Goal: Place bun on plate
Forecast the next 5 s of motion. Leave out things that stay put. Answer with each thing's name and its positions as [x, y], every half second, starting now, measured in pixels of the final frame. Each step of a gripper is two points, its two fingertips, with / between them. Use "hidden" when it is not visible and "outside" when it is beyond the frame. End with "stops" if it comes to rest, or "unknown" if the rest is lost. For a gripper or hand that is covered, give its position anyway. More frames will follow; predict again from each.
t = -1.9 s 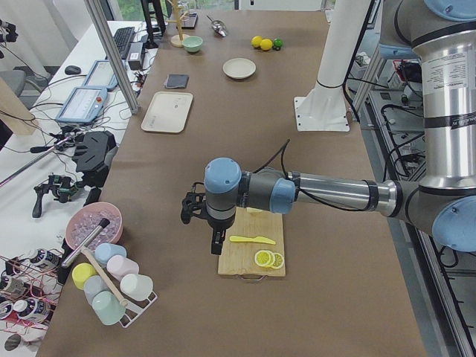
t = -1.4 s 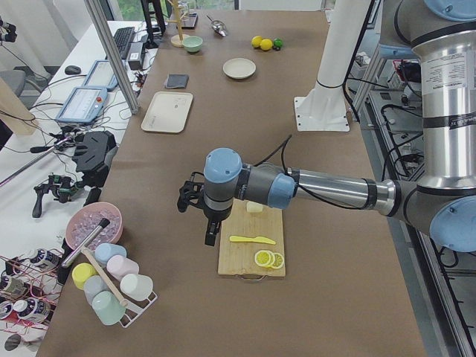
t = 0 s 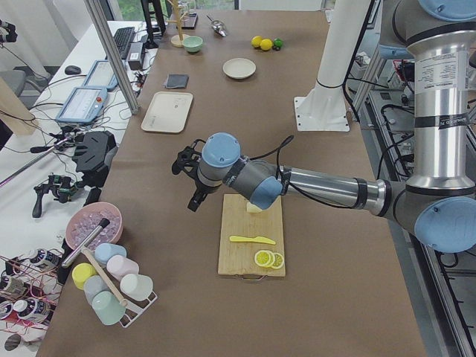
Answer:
round cream plate: [239, 68] [239, 68] [239, 68] [239, 68] [240, 70] [242, 73] [243, 84] [244, 102] [244, 112] [243, 117] [243, 118]
robot's left gripper: [195, 206]/[210, 185] [207, 200]/[219, 179] [209, 203]/[221, 182] [209, 203]/[222, 182] [211, 204]/[223, 183] [213, 205]/[225, 184] [213, 206]/[226, 185] [213, 206]/[226, 185] [214, 207]/[226, 186] [214, 207]/[225, 186] [223, 211]/[232, 190]
robot's right gripper: outside [242, 14]/[242, 9] [241, 34]/[242, 30] [240, 55]/[241, 52] [243, 65]/[244, 63] [245, 66]/[246, 66] [244, 76]/[244, 75] [248, 94]/[248, 93] [252, 104]/[252, 104] [244, 99]/[250, 95] [234, 75]/[241, 69]

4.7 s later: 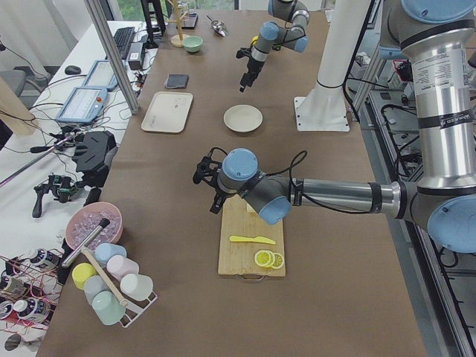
pale bun: [254, 207] [254, 207] [254, 207] [254, 207] [253, 207] [249, 182] [244, 155] [240, 130] [243, 123] [247, 116] [248, 114]
robot's left gripper: [215, 207]/[226, 186] [228, 214]/[236, 193] [247, 216]/[253, 196] [253, 218]/[258, 200] [254, 215]/[256, 207] [251, 197]/[252, 193] [240, 165]/[241, 161] [242, 132]/[243, 128] [249, 117]/[249, 113] [248, 119]/[249, 110] [240, 118]/[242, 103]
robot's right gripper: [242, 93]/[248, 88] [230, 65]/[236, 60] [221, 38]/[225, 32] [222, 24]/[224, 18] [224, 21]/[225, 15] [227, 13]/[228, 7] [237, 3]/outside outside stops

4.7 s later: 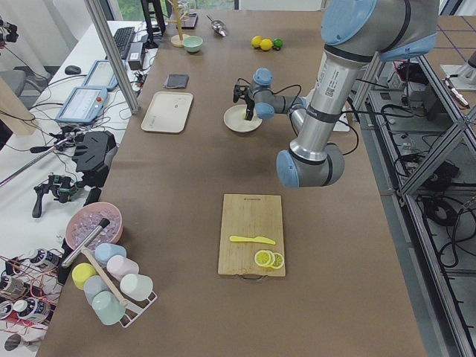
robot's left gripper: [246, 120]/[248, 107] [237, 117]/[239, 103] [214, 134]/[221, 120] [188, 181]/[202, 165] [201, 238]/[213, 216] [222, 256]/[228, 230] [226, 262]/[231, 235] [228, 265]/[232, 239] stops

